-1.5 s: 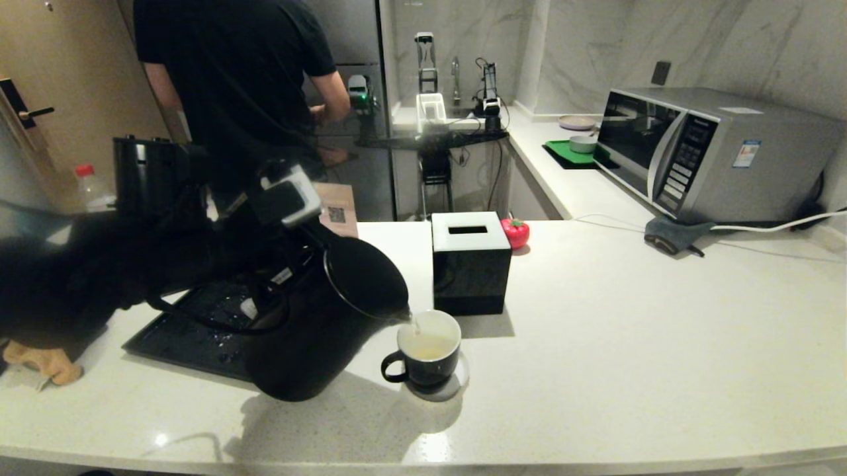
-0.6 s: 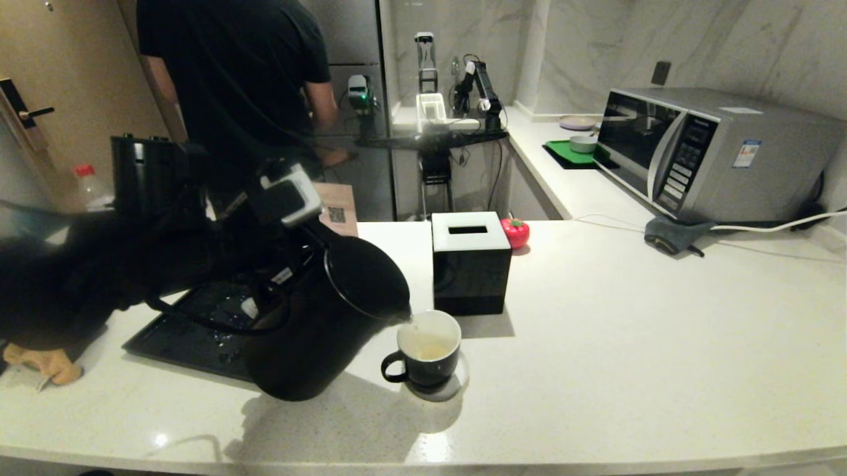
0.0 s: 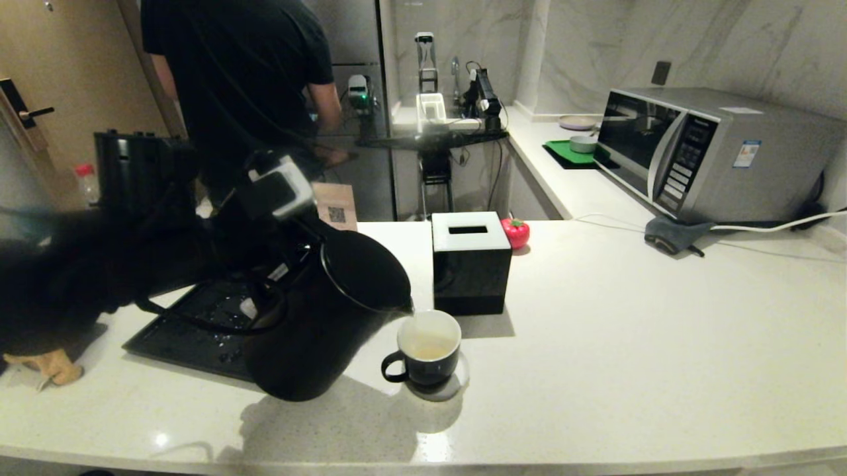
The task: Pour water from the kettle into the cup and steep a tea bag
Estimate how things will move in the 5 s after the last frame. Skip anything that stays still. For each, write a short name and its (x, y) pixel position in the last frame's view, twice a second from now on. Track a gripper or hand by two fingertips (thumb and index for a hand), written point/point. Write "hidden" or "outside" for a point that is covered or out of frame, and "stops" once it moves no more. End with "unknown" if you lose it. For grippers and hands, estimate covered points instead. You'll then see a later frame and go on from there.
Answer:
black kettle: (322, 312) (305, 309) (288, 305) (235, 288) (191, 266) (151, 247) (138, 239) (141, 240) (152, 256) (164, 271) (184, 274)
robot's left gripper: (311, 223)/(322, 237) (303, 220)/(315, 234) (267, 213)/(282, 225) (191, 195)/(211, 205) (124, 173)/(148, 179) (64, 179)/(91, 182) (45, 187)/(71, 187) (54, 196)/(77, 195) (60, 215)/(81, 214) (87, 242)/(106, 240) (110, 244)/(127, 242)

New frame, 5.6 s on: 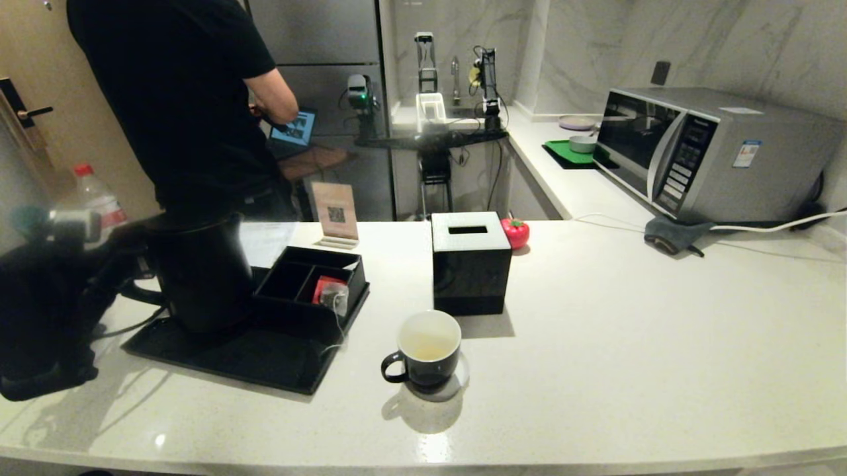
black kettle: (195, 274) (196, 274) (197, 275) (202, 271) (207, 269) stops
person's right hand: outside outside outside (302, 85)/(311, 85) (319, 96)/(332, 100) (324, 90)/(330, 83) (324, 90)/(330, 81) (327, 94)/(332, 84) (328, 95)/(333, 86) (326, 89)/(331, 81) (319, 89)/(325, 84)
robot's left gripper: (130, 244)/(146, 243) (133, 246)/(149, 245) (136, 245)/(152, 244) (141, 243)/(157, 242) (145, 241)/(161, 240) (148, 242)/(163, 241) (135, 245)/(176, 242) (128, 254)/(182, 249) (116, 266)/(176, 259) (93, 284)/(161, 274) (66, 301)/(137, 289)

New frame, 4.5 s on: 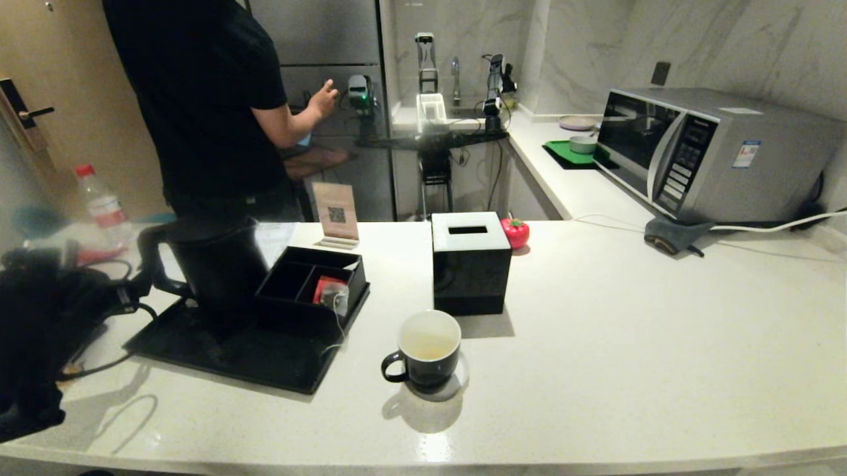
robot's left gripper: (91, 285)/(159, 275) (66, 302)/(134, 290) (84, 301)/(90, 300) (139, 276)/(141, 276) (227, 265)/(228, 266) (289, 292)/(290, 292) (297, 302)/(317, 311) (301, 306)/(338, 316) (303, 322)/(346, 336) (310, 299)/(354, 312) (306, 296)/(350, 310)

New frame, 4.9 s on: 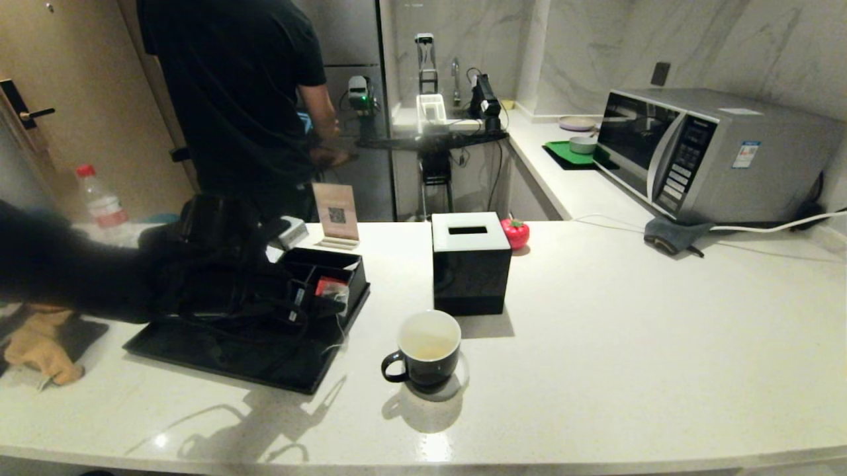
tea bag: (336, 300) (336, 300) (336, 300) (336, 300) (334, 299) (333, 298) (329, 293) (320, 288) (309, 282) (295, 270) (285, 260)
robot's left gripper: (305, 296)/(349, 310) (313, 285)/(356, 298) (316, 289)/(358, 302) (318, 287)/(360, 300) (325, 291)/(353, 300) (336, 292)/(337, 292) (332, 286)/(333, 286) (327, 278)/(328, 278) (314, 274)/(315, 274) (299, 262)/(301, 263) (292, 249)/(294, 250)

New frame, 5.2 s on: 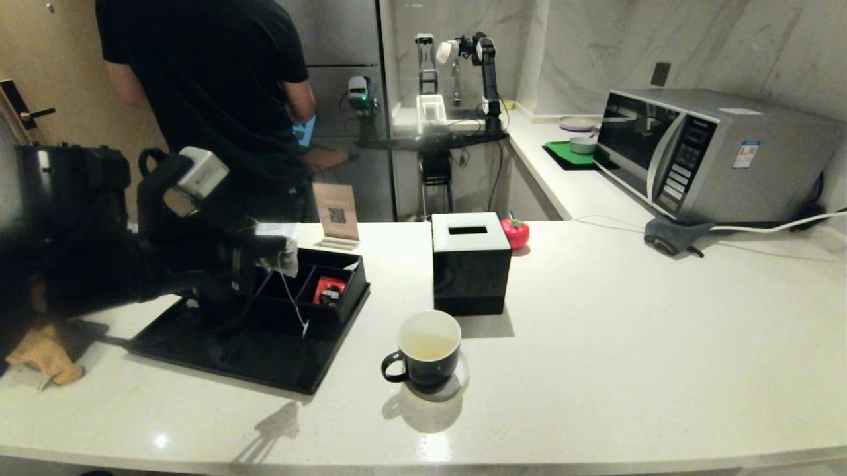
tea bag: (282, 257) (284, 247) (294, 238) (299, 229) (296, 220) (303, 211) (315, 202) (326, 192) (335, 190) (342, 188) (345, 185)
robot's left gripper: (290, 247)/(292, 248) (289, 241)/(290, 241) (302, 226)/(303, 226) (306, 219)/(307, 220) (304, 216)/(305, 216) (302, 209)/(303, 209) (305, 199)/(306, 200) (332, 182)/(334, 183) (344, 180)/(345, 180) (351, 177)/(353, 178) (354, 173)/(356, 173)
robot's right gripper: outside outside outside outside outside (672, 227)/(672, 226) (462, 242)/(463, 241) (398, 257)/(399, 256) (367, 273)/(388, 245) (352, 283)/(387, 237) (338, 273)/(378, 227)

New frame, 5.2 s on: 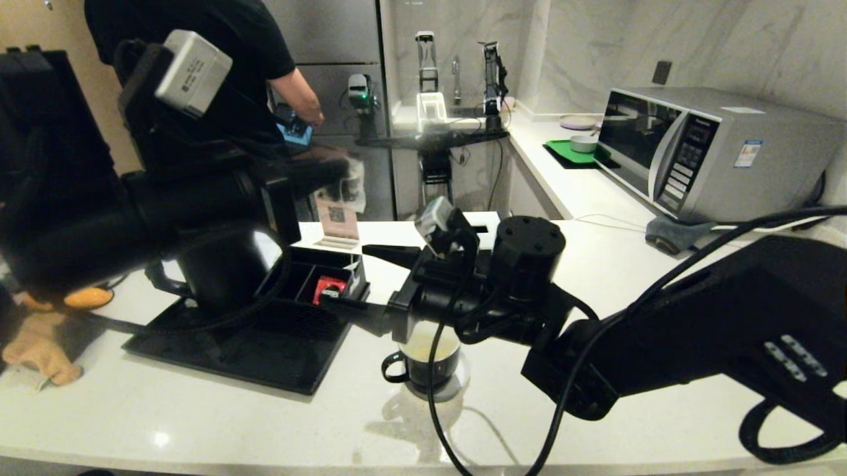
tea bag: (344, 184) (344, 184) (344, 184) (344, 185) (342, 187) (340, 189) (335, 191) (320, 205) (300, 248) (284, 287) (289, 305)
robot's left gripper: (354, 172)/(355, 172) (353, 173)/(355, 174) (354, 173)/(355, 174) (354, 173)/(355, 174) (353, 173)/(355, 174) (353, 173)/(354, 174) (348, 177)/(350, 177) (335, 193)/(337, 193) (316, 236)/(318, 237) (299, 288)/(300, 290) (304, 288)/(305, 289)
robot's right gripper: (335, 278)/(376, 232) (332, 279)/(373, 233) (331, 283)/(372, 237) (330, 288)/(371, 243) (340, 280)/(364, 253) (352, 266)/(354, 265) (350, 267)/(351, 266) (353, 260)/(354, 259) (361, 244)/(362, 243) (372, 221)/(373, 220) (379, 198)/(380, 197)

